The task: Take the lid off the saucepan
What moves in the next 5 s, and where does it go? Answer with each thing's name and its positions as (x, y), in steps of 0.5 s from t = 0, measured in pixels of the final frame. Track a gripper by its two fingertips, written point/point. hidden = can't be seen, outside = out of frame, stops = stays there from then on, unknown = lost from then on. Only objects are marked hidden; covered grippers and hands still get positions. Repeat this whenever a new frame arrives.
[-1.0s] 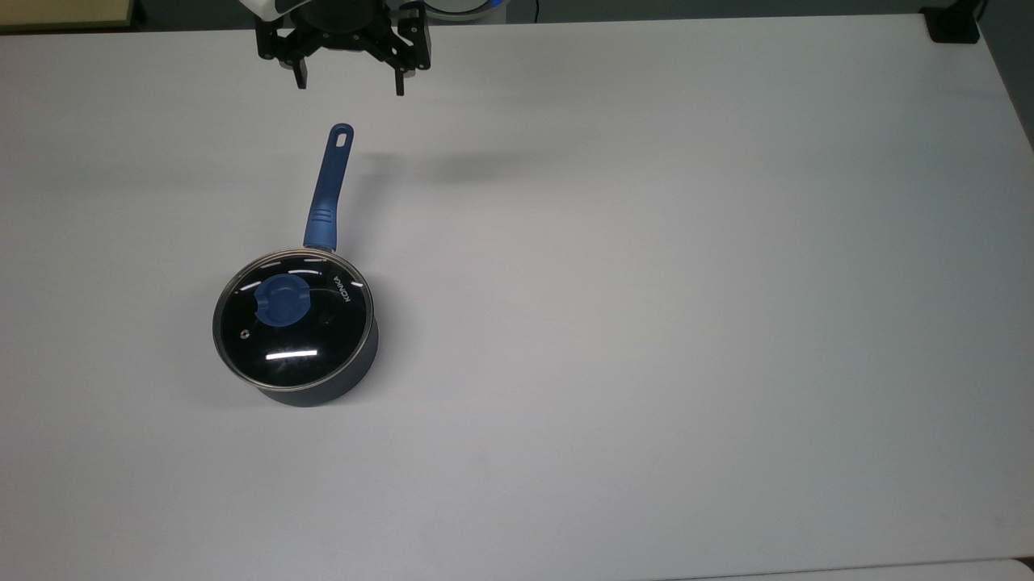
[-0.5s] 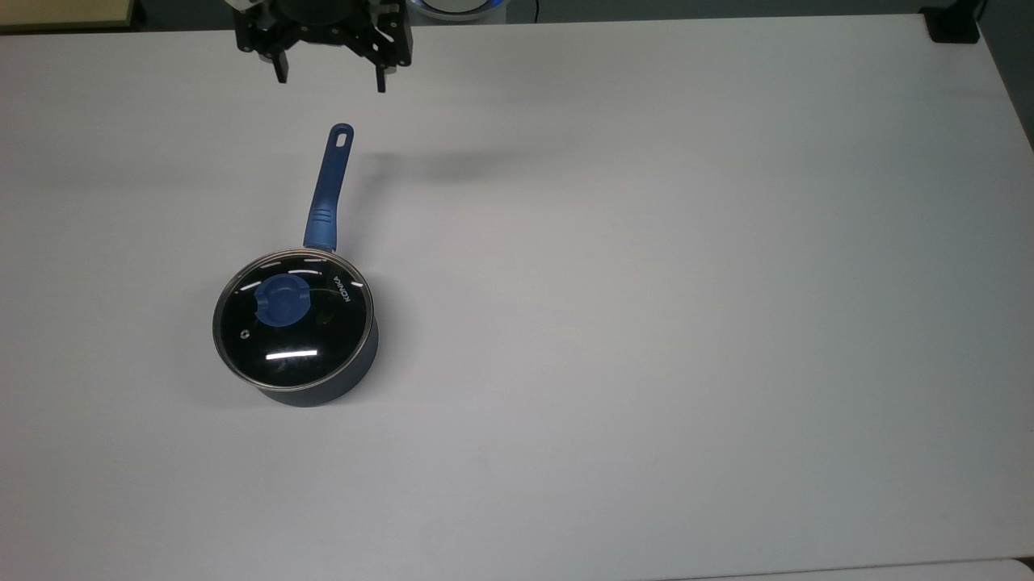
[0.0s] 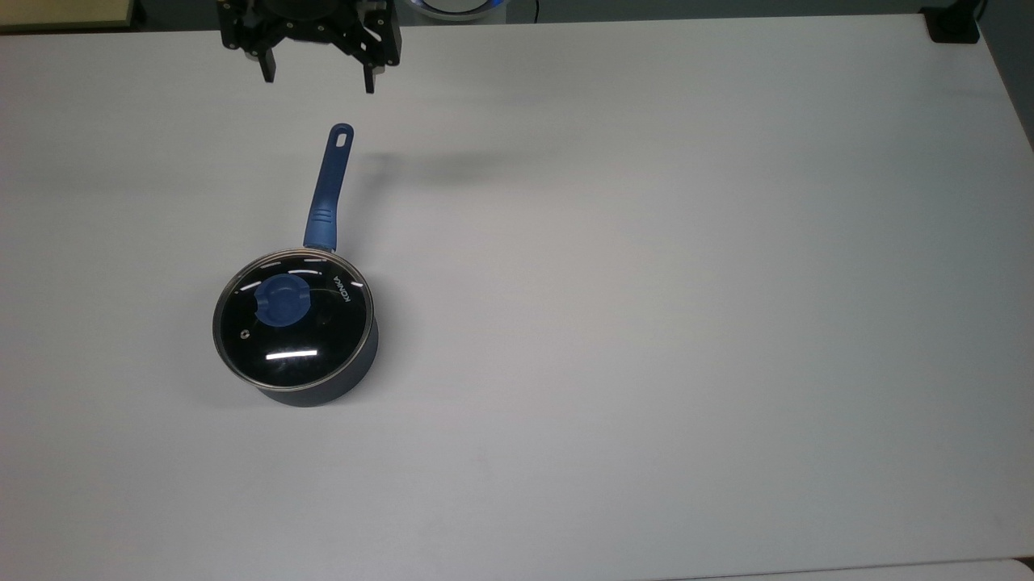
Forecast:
glass lid with blue knob: (292, 318) (292, 318) (292, 318) (292, 318) (293, 318) (293, 318) (287, 319) (292, 307) (390, 293) (490, 291) (566, 296)
gripper: (274, 75)/(365, 85) (223, 142)/(315, 152) (201, 223)/(289, 226) (223, 277)/(306, 279) (247, 311)/(323, 310) (259, 317)/(312, 316) (253, 316)/(307, 315) (247, 301)/(304, 300) (355, 288)/(412, 281) (476, 288)/(527, 277) (555, 299)/(601, 288)

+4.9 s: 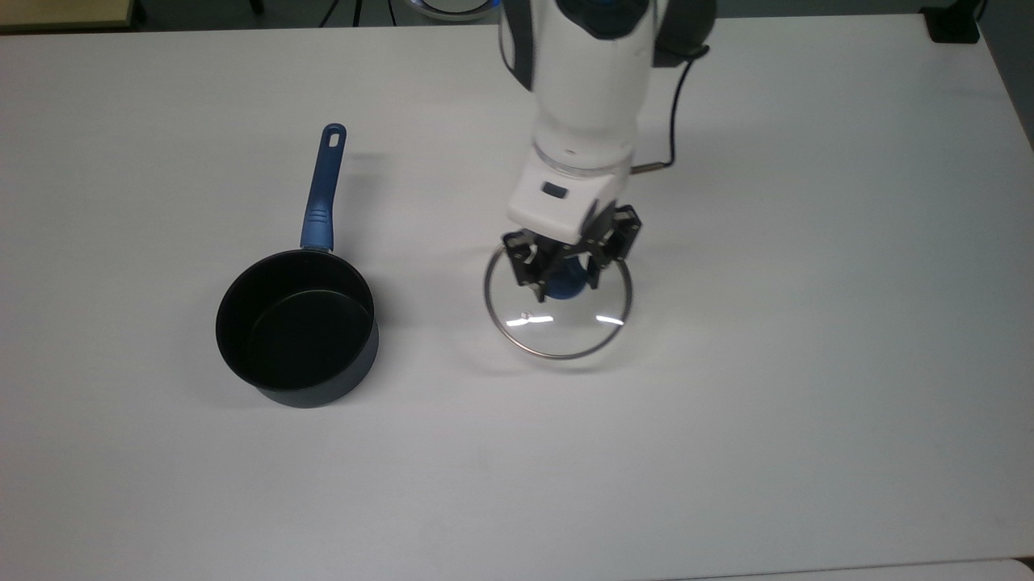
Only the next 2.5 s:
glass lid with blue knob: (559, 292) (597, 314) (607, 323) stops
gripper: (541, 294)/(588, 282) (586, 317)/(630, 307) (596, 324)/(642, 314) (577, 322)/(647, 311) (484, 241)/(564, 241) (365, 138)/(452, 148)

